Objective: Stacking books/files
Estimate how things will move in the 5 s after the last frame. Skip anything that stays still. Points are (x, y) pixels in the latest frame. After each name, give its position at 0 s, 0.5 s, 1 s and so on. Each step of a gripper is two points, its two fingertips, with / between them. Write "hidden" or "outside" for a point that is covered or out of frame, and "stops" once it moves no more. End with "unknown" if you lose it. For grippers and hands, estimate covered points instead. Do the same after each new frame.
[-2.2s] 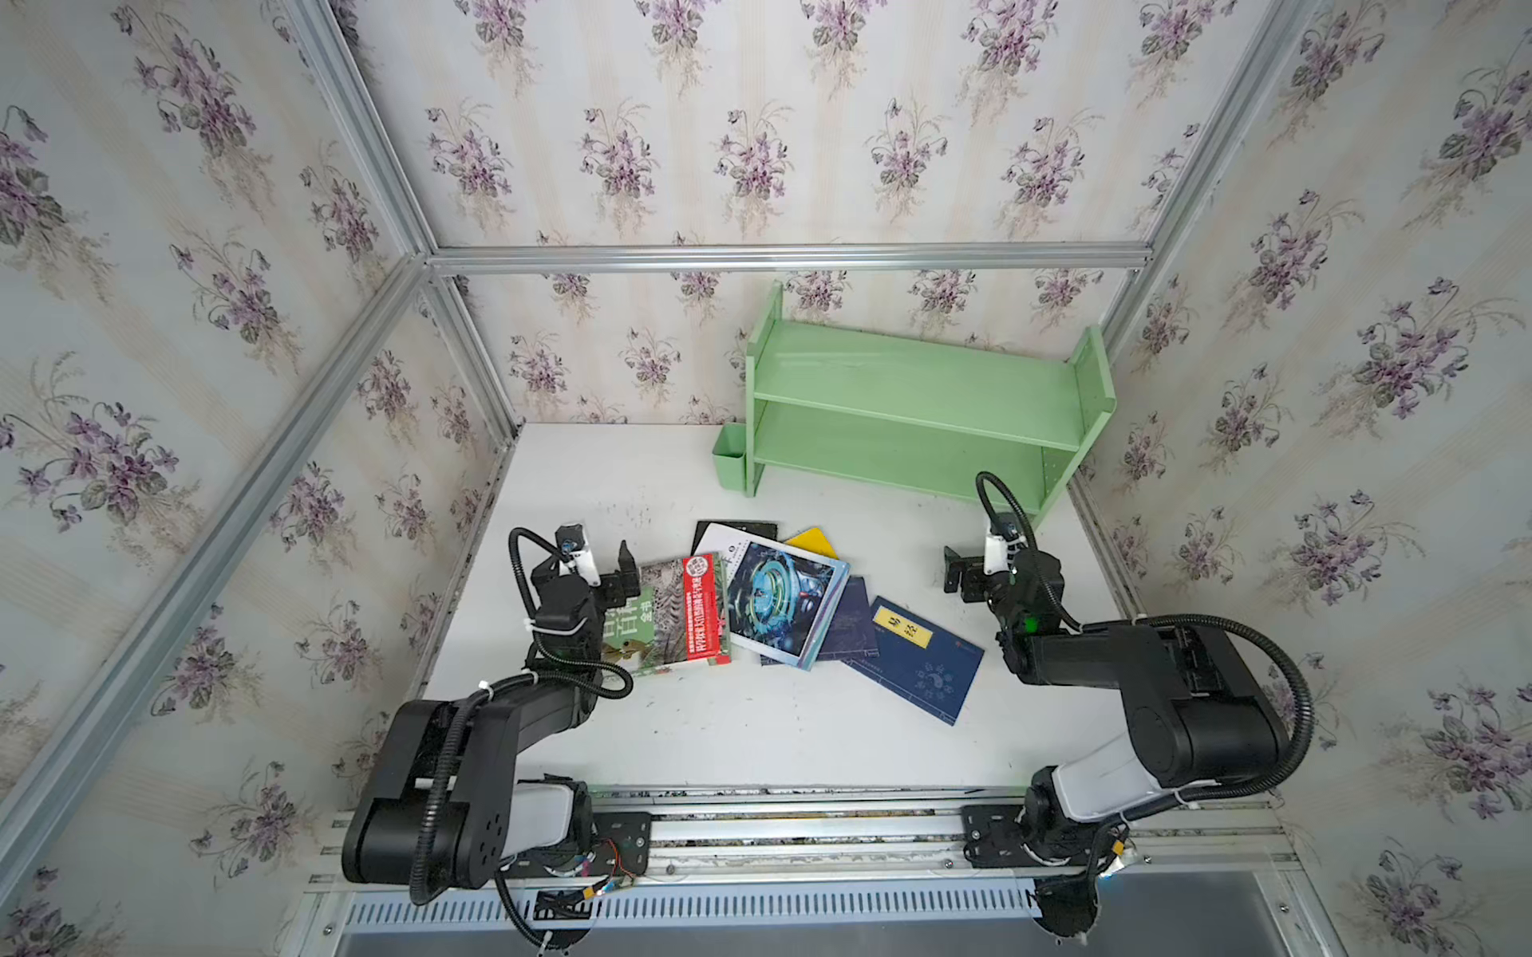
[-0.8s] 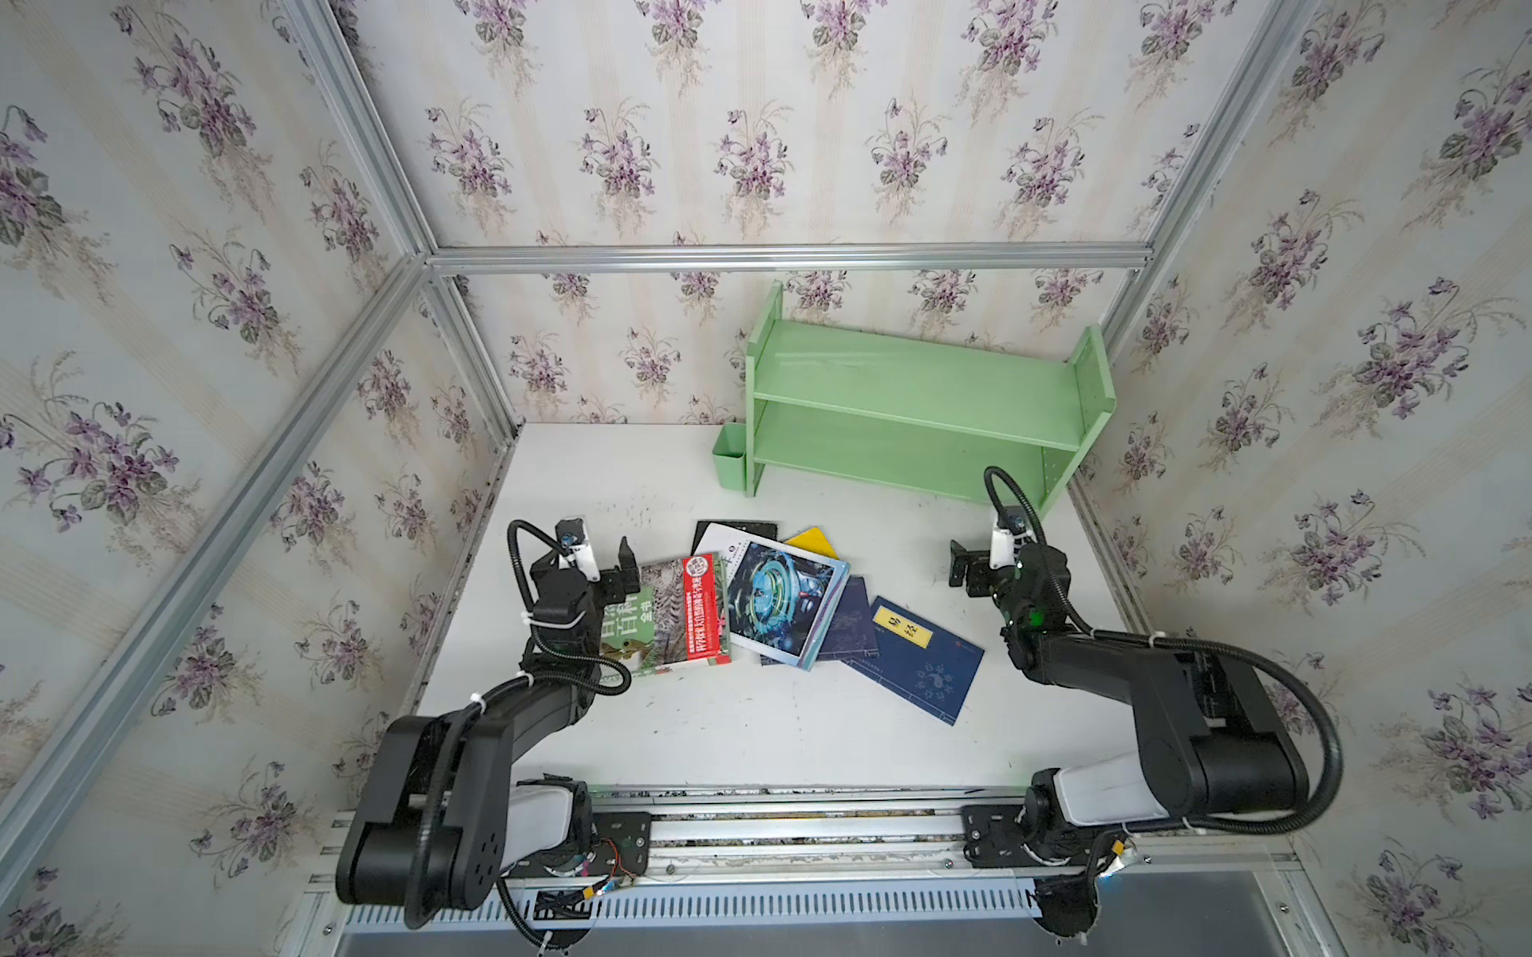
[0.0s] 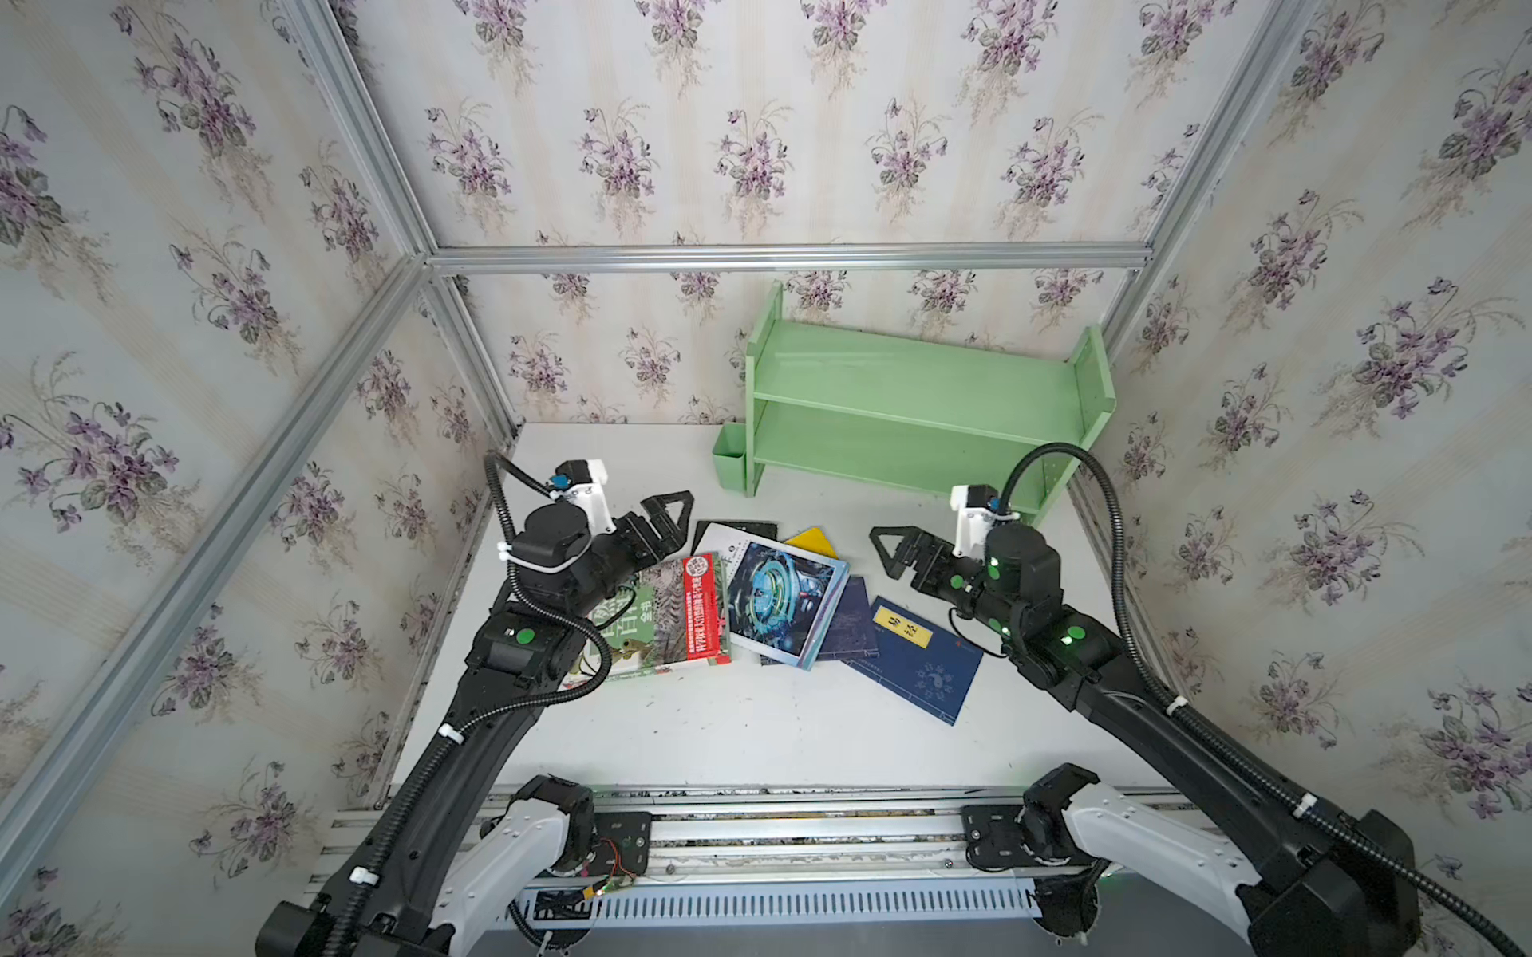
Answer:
white book with blue swirl cover: (766, 593) (766, 593) (766, 593) (766, 593) (769, 591) (778, 586) (831, 520) (881, 467) (869, 502) (865, 506) (857, 490)
robot's left gripper: (643, 518)/(687, 496) (689, 514)/(733, 496) (735, 556)/(782, 537) (730, 597)/(778, 571) (713, 606)/(762, 580) (693, 552)/(739, 525) (694, 511)/(733, 488) (735, 502)/(761, 473) (744, 527)/(773, 491) (744, 526)/(773, 490) (761, 545)/(787, 507)
robot's right gripper: (875, 531)/(914, 547) (835, 529)/(868, 544) (823, 555)/(866, 583) (814, 605)/(852, 629) (794, 612)/(804, 619) (807, 594)/(810, 596) (877, 520)/(880, 522) (918, 493)/(920, 496) (907, 539)/(908, 542) (902, 522)/(902, 525) (893, 496)/(893, 498)

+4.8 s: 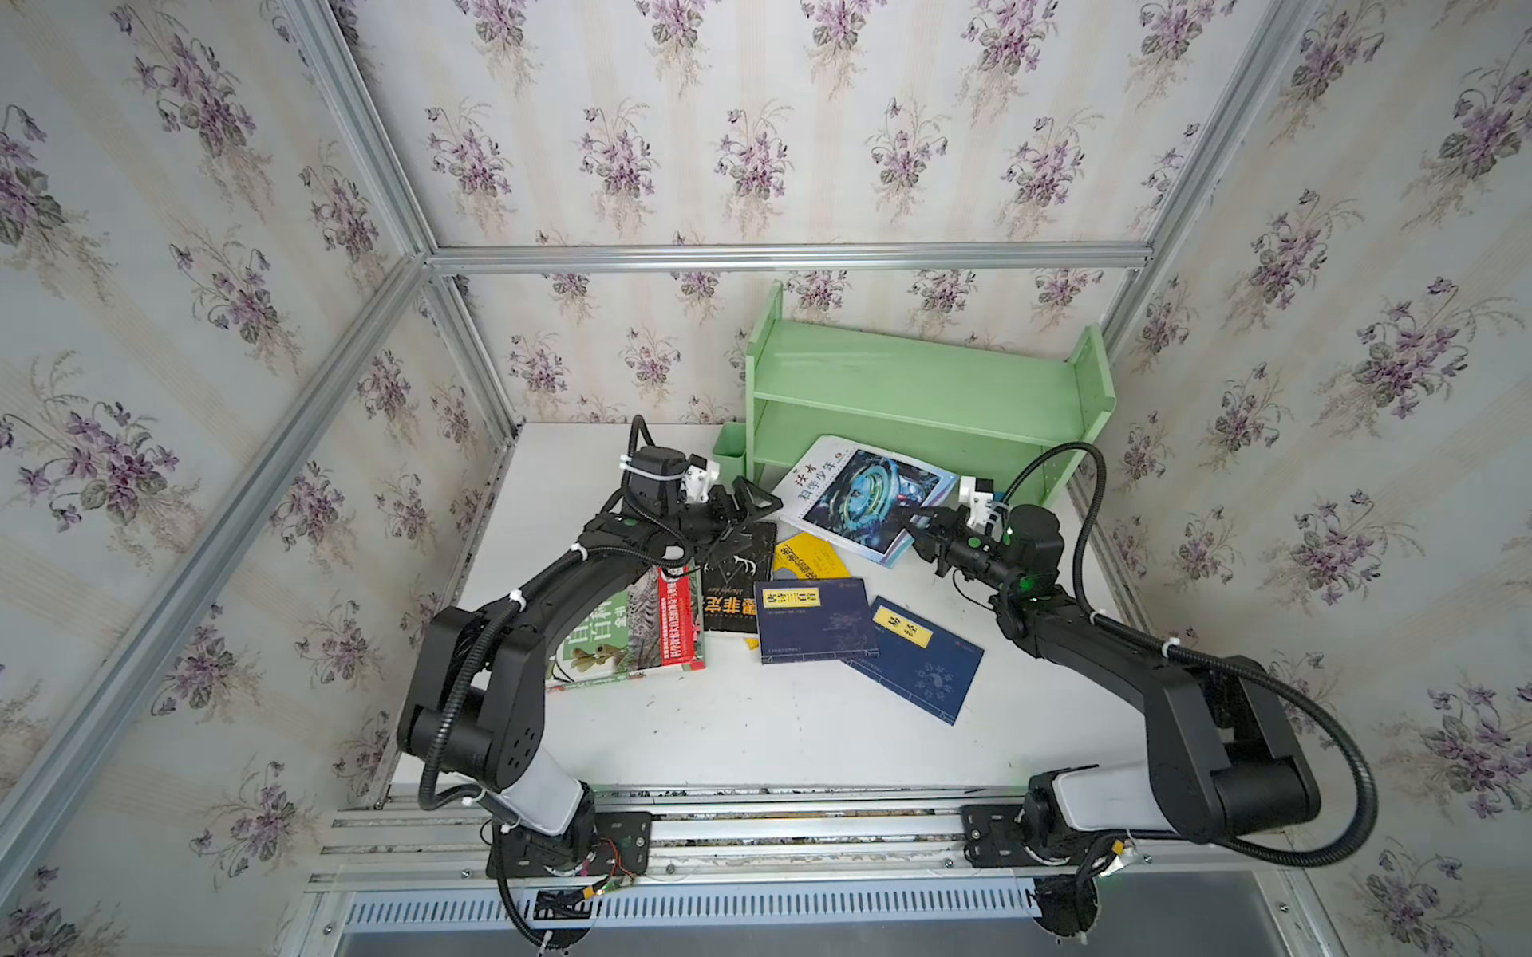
white book with blue swirl cover: (859, 498) (855, 478) (857, 464) (848, 468) (839, 456) (835, 445) stops
robot's left gripper: (751, 540)/(780, 504) (782, 525)/(794, 490) (792, 472)/(794, 458) (792, 485)/(793, 479) (787, 463)/(787, 460) (791, 450)/(792, 447) (791, 455)/(791, 452) (795, 476)/(798, 456) (747, 498)/(751, 474) (729, 512)/(736, 487) (732, 516)/(739, 492)
robot's right gripper: (894, 511)/(894, 514) (889, 491)/(889, 494) (894, 468)/(893, 471) (888, 487)/(888, 490) (893, 485)/(891, 501) (886, 496)/(885, 513) (882, 492)/(882, 495) (888, 475)/(888, 478) stops

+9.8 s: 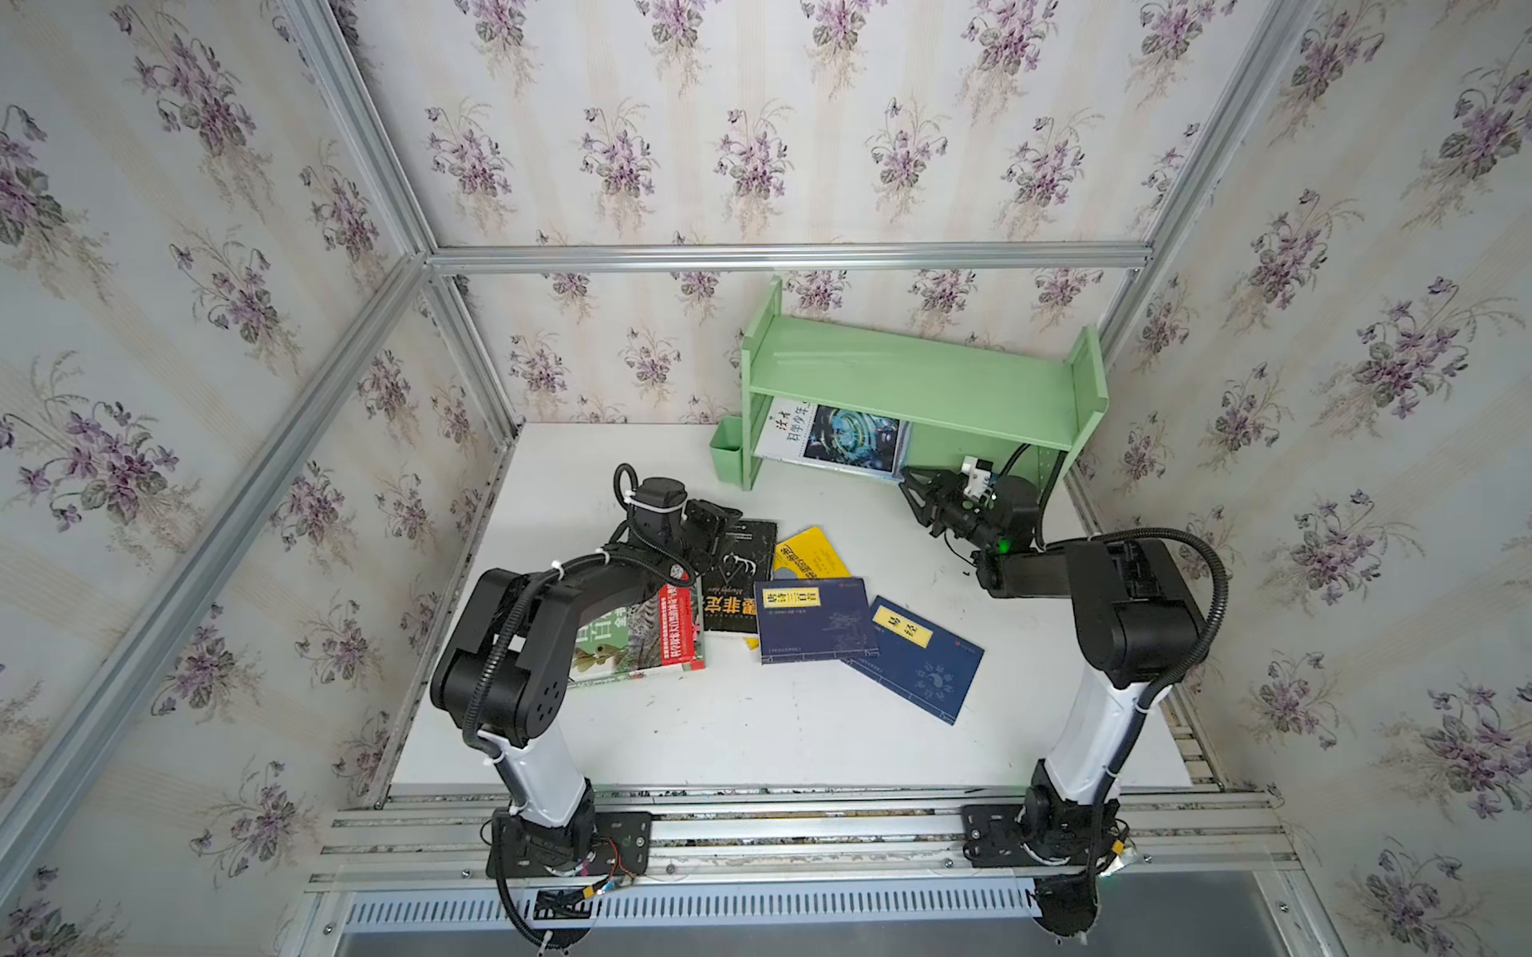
red and green book: (622, 622) (622, 622) (622, 622) (622, 622) (622, 622) (622, 622) (622, 622) (629, 620) (647, 615) (662, 612) (664, 604)
robot's left gripper: (734, 538)/(741, 513) (734, 540)/(741, 515) (731, 542)/(737, 518) (696, 541)/(709, 505) (581, 624)/(612, 572) (532, 652)/(566, 597) (536, 671)/(566, 615) (546, 639)/(571, 587) (576, 624)/(603, 576) (599, 629)/(624, 582) (596, 636)/(624, 588)
robot's right gripper: (903, 470)/(901, 484) (902, 480)/(902, 484) (900, 478)/(900, 482) (897, 478)/(899, 493) (871, 539)/(896, 556) (779, 580)/(820, 590) (717, 602)/(765, 610) (700, 607)/(747, 616) (685, 626)/(725, 638) (716, 627)/(735, 638) (697, 599)/(712, 610)

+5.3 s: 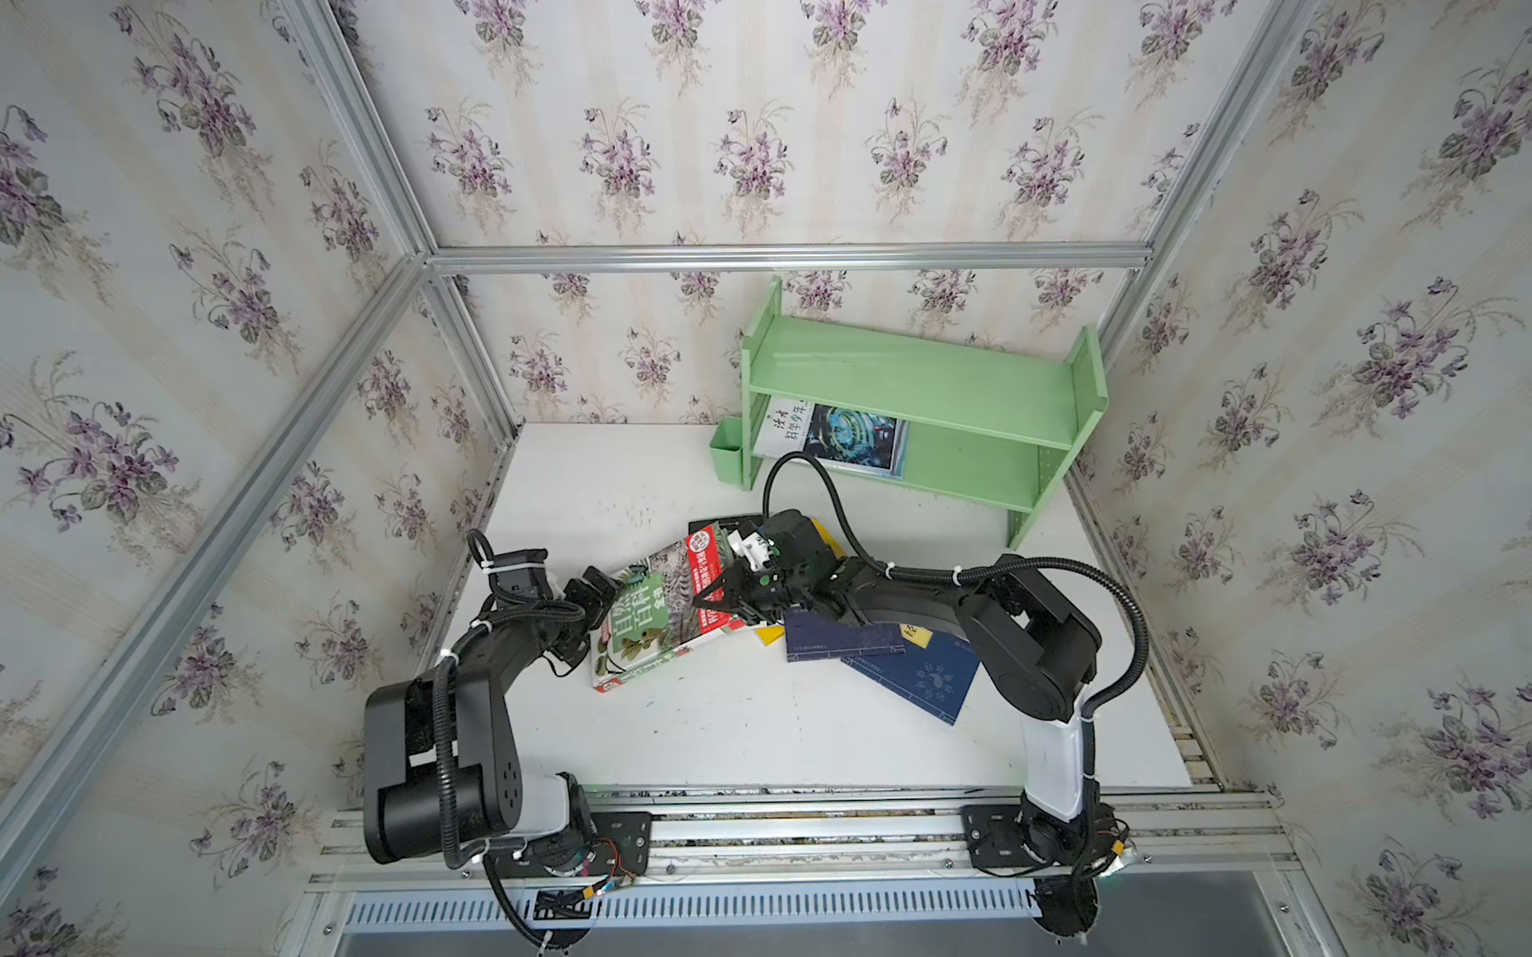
red and green book: (668, 603) (716, 581) (794, 533) (817, 506) (825, 480) (831, 459) (832, 446) (831, 440) (829, 436) stops
robot's left gripper: (600, 638)/(627, 589) (604, 598)/(629, 551) (623, 565)/(647, 522) (661, 551)/(686, 511) (681, 539)/(708, 499) (713, 524)/(740, 486) (756, 505)/(777, 466) (780, 476)/(789, 436) (797, 454)/(798, 433) (800, 443)/(799, 430) (800, 431)/(799, 419)
robot's right gripper: (694, 605)/(704, 611) (740, 587)/(748, 597) (829, 539)/(833, 550) (852, 520)/(852, 533) (856, 502)/(854, 514) (865, 478)/(862, 490) (868, 456)/(865, 468) (863, 452)/(861, 464) (862, 447)/(859, 459) (864, 442)/(861, 454) (875, 437)/(871, 455)

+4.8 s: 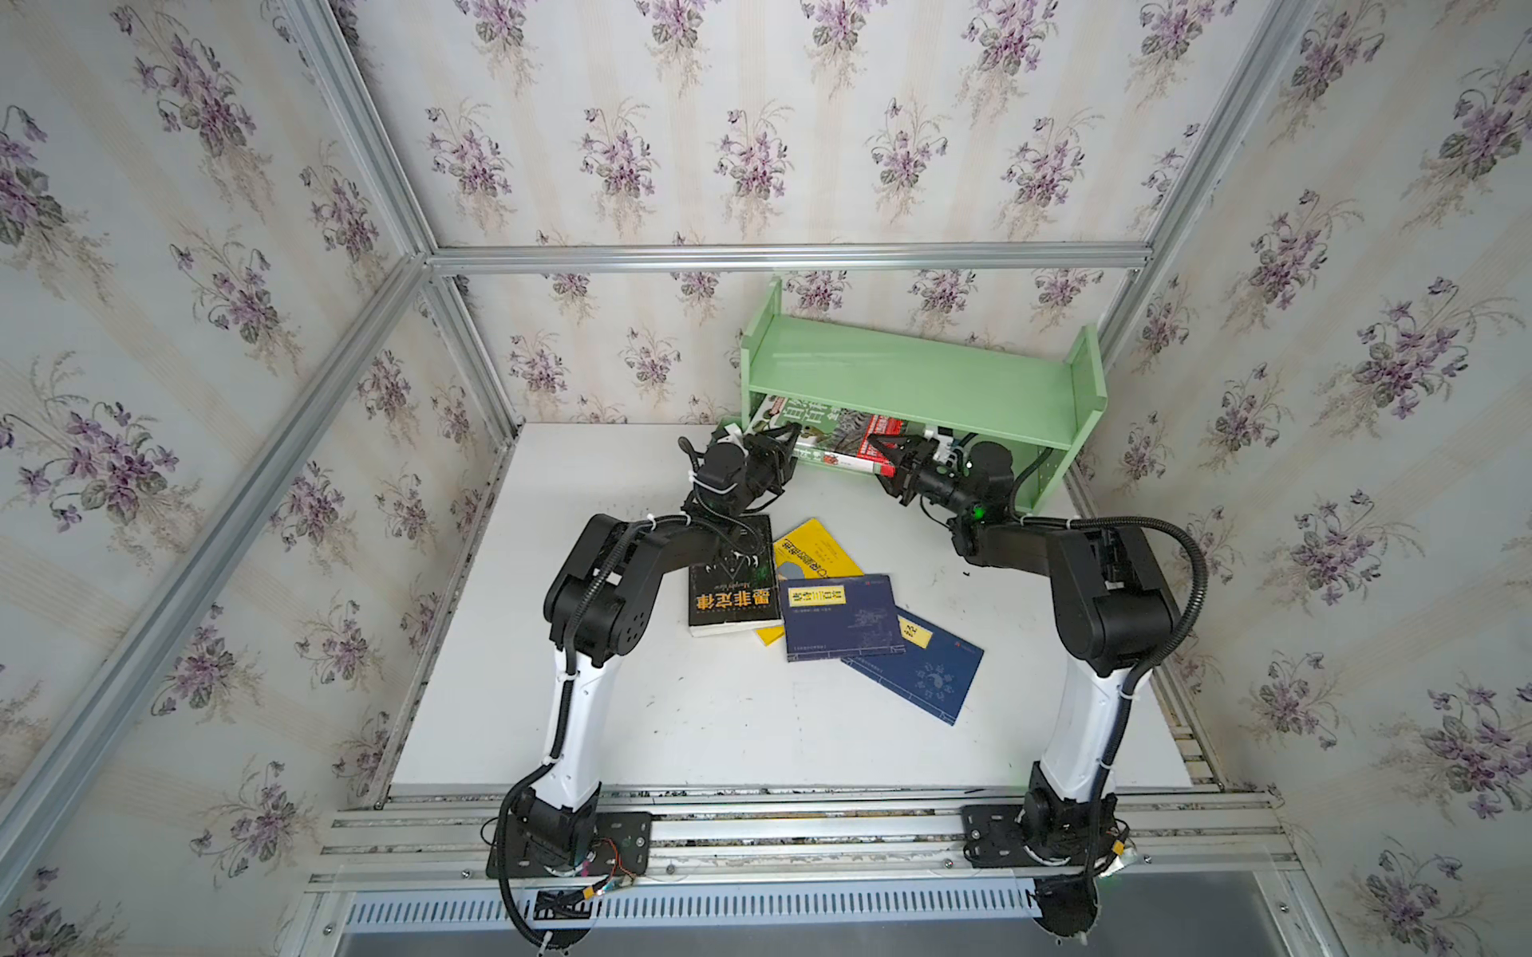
robot's left gripper: (799, 436)/(798, 424) (800, 431)/(800, 419) (803, 427)/(803, 415) (801, 438)/(802, 410) (799, 433)/(802, 404) (803, 430)/(805, 406) (802, 439)/(805, 400) (801, 447)/(805, 400) (800, 447)/(804, 398) (789, 449)/(792, 399) (777, 463)/(781, 413)

